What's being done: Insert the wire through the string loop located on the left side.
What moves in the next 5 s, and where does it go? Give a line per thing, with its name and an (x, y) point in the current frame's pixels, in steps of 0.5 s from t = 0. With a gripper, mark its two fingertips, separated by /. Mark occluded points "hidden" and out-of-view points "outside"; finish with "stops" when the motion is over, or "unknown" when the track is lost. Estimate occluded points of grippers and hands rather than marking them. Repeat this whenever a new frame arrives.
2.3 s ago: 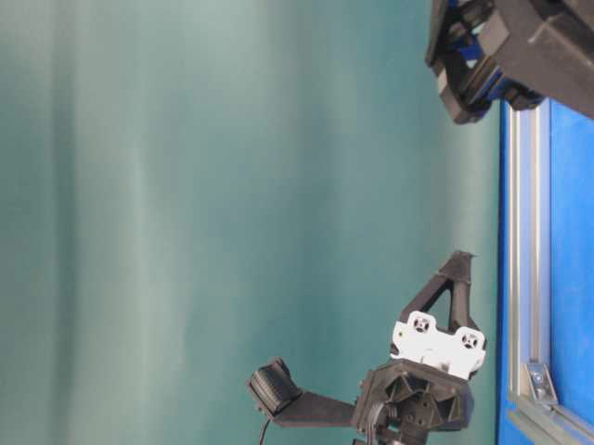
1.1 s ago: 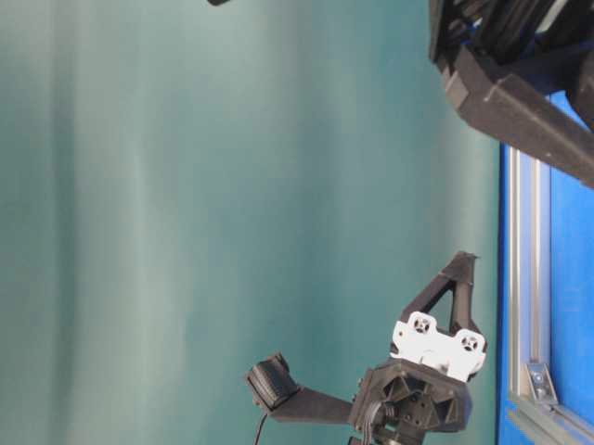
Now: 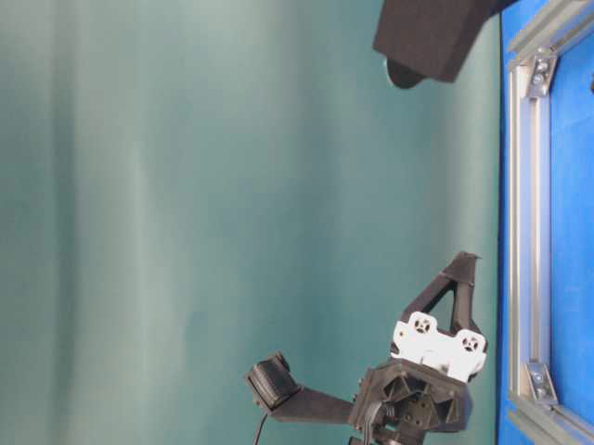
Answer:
black wire with plug: (592, 85) (592, 85) hidden hidden hidden hidden hidden hidden (589, 292) hidden hidden

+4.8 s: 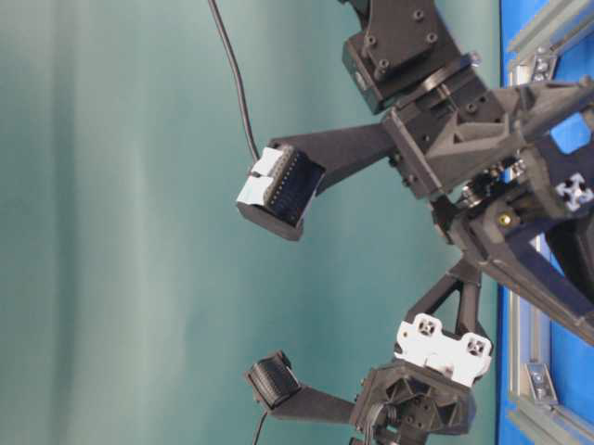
left gripper: (478, 258)/(472, 255) (478, 258)/(472, 255) (478, 258)/(472, 255) (478, 258)/(472, 255) (478, 258)/(472, 255) (478, 258)/(472, 255) (478, 258)/(472, 255) (479, 265)/(473, 262) (491, 327)/(485, 324) (512, 431)/(505, 427) outside

